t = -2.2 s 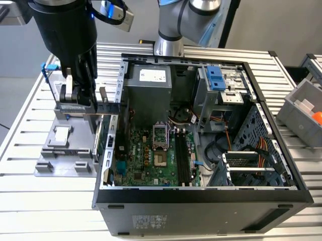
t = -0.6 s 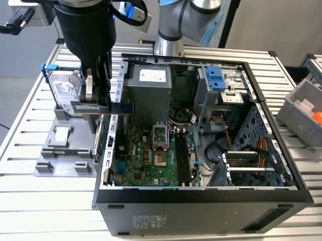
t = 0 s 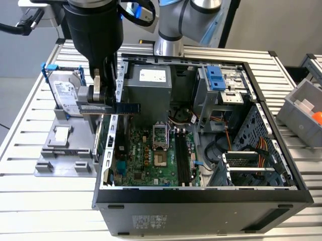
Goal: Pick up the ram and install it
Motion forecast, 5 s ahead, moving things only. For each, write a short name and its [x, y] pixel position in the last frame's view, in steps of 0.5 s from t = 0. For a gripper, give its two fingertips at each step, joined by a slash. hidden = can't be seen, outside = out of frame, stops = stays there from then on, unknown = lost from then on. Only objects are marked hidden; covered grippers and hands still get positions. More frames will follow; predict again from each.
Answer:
RAM stick: [110, 108] [113, 108] [117, 108] [121, 108] [126, 108] [131, 108] [136, 108] [141, 107] [145, 106] [149, 105] [153, 103]
black robot gripper: [110, 109]/[111, 105] [114, 109]/[115, 105] [118, 109]/[119, 105] [122, 109]/[123, 105] [127, 109]/[128, 105] [132, 109]/[132, 105] [137, 108]/[138, 104] [142, 107]/[143, 103] [147, 106]/[147, 102] [152, 105]/[152, 101] [156, 103]/[156, 99]

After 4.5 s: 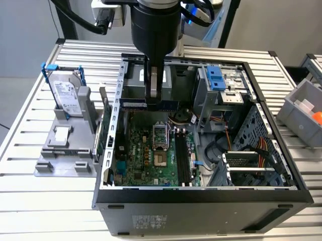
RAM stick: [149, 105] [153, 103] [156, 101] [157, 100] [160, 99] [162, 98] [167, 97] [173, 97] [179, 96] [185, 96] [188, 96]
black robot gripper: [152, 105]/[152, 101] [156, 103]/[156, 99] [158, 102]/[158, 98] [160, 101]/[160, 97] [162, 100]/[162, 96] [164, 99]/[165, 95] [170, 98]/[170, 94] [176, 97]/[176, 94] [182, 97]/[182, 93] [187, 96]/[188, 92] [192, 97]/[192, 93]

